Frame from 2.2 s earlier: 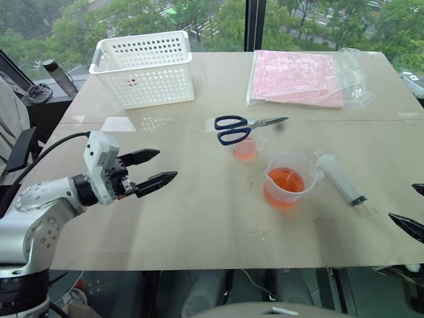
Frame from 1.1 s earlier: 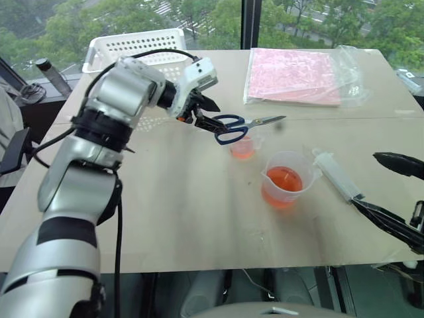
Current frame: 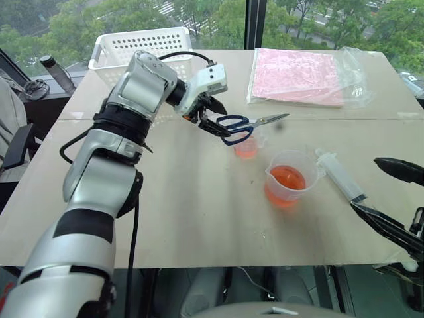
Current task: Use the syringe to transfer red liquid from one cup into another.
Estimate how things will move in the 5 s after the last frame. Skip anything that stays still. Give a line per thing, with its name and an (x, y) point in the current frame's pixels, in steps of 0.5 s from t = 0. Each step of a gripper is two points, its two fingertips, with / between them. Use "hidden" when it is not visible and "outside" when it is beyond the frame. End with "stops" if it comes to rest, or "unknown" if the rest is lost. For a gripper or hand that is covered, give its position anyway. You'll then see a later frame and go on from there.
blue-handled scissors: (246, 127) (246, 128) (246, 130) (246, 131) (245, 133) (238, 123) (206, 124) (165, 147) (162, 148) (160, 150) (158, 152)
left gripper: (227, 114)/(231, 135) (226, 115)/(229, 133) (224, 115)/(227, 130) (223, 117)/(226, 130) (224, 122)/(226, 129) (218, 113)/(219, 117) (186, 120)/(187, 124) (142, 138)/(150, 144) (149, 112)/(167, 126) (184, 137)/(195, 166) (219, 161)/(223, 206)
right gripper: (374, 160)/(350, 203) (373, 161)/(349, 204) (373, 162)/(348, 205) (372, 164)/(348, 207) (371, 166)/(348, 209) (371, 164)/(347, 208) (360, 159)/(339, 207) (341, 154)/(324, 206) (343, 153)/(327, 196) (338, 157)/(324, 183) (333, 161)/(321, 170)

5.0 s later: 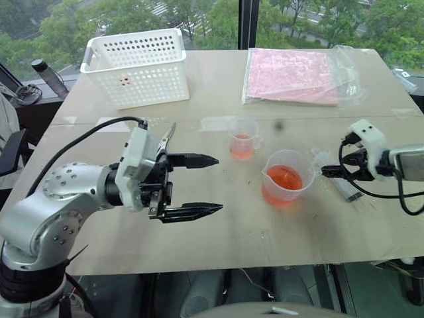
large clear plastic syringe: (338, 176) (328, 162) (316, 143) (302, 138) (290, 149) (287, 152) (294, 142) (295, 140) (295, 134) (294, 123) (293, 113)
left gripper: (219, 161)/(223, 206) (221, 148)/(229, 188) (223, 128)/(235, 161) (236, 107)/(252, 136) (262, 94)/(278, 123) (282, 98)/(293, 125) (301, 97)/(306, 106) (303, 93)/(307, 98) (290, 97)/(295, 107) (270, 109)/(276, 125) (249, 120)/(256, 142)
right gripper: (333, 161)/(321, 170) (326, 148)/(310, 154) (321, 130)/(300, 136) (311, 125)/(288, 132) (299, 137)/(276, 145) (295, 140)/(272, 149) (303, 130)/(280, 140) (303, 133)/(280, 142) (302, 129)/(278, 138) (302, 120)/(278, 129) (303, 111)/(277, 119)

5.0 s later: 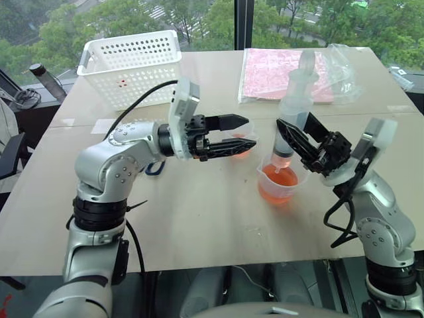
blue-handled scissors: (156, 153) (152, 153) (148, 154) (146, 155) (142, 157) (138, 158) stops
large clear plastic syringe: (293, 113) (279, 70) (259, 48) (238, 63) (225, 68) (216, 56) (211, 48) (212, 55) (212, 76) (210, 87) (208, 85)
left gripper: (249, 120)/(256, 142) (224, 102)/(236, 121) (193, 106)/(208, 122) (175, 128)/(190, 144) (170, 107)/(187, 122) (174, 95)/(191, 109) (174, 83)/(192, 96) (170, 68)/(188, 78) (167, 57)/(185, 65) (168, 47)/(186, 56) (177, 30)/(190, 41)
right gripper: (303, 111)/(277, 119) (290, 61)/(263, 68) (270, 37)/(244, 43) (247, 58)/(225, 64) (234, 64)/(211, 71) (224, 51)/(201, 57) (219, 42)/(196, 48) (221, 49)/(198, 56) (220, 69)/(200, 77) (218, 78)/(198, 88) (216, 77)/(196, 89)

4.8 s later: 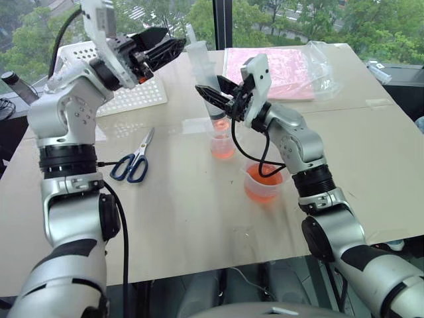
blue-handled scissors: (135, 159) (135, 159) (135, 159) (135, 159) (135, 159) (131, 161) (136, 159) (146, 155) (148, 154) (150, 154) (152, 153)
large clear plastic syringe: (207, 83) (210, 87) (210, 86) (207, 93) (209, 98) (213, 78) (228, 46) (325, 111) (323, 129) (321, 147) (320, 158)
left gripper: (168, 29)/(186, 40) (189, 31)/(195, 41) (191, 33)/(196, 40) (195, 48)/(199, 55) (195, 56)/(199, 62) (170, 34)/(187, 48) (160, 89)/(174, 106) (187, 136)/(201, 166) (179, 142)/(195, 166) (171, 147)/(190, 165) (166, 150)/(186, 164)
right gripper: (215, 76)/(195, 86) (217, 80)/(197, 92) (217, 79)/(197, 91) (213, 82)/(194, 95) (213, 82)/(193, 95) (219, 62)/(198, 74) (237, 29)/(215, 32) (327, 103)/(311, 112) (344, 133)/(325, 148) (361, 163)/(340, 185) (372, 182)/(349, 207)

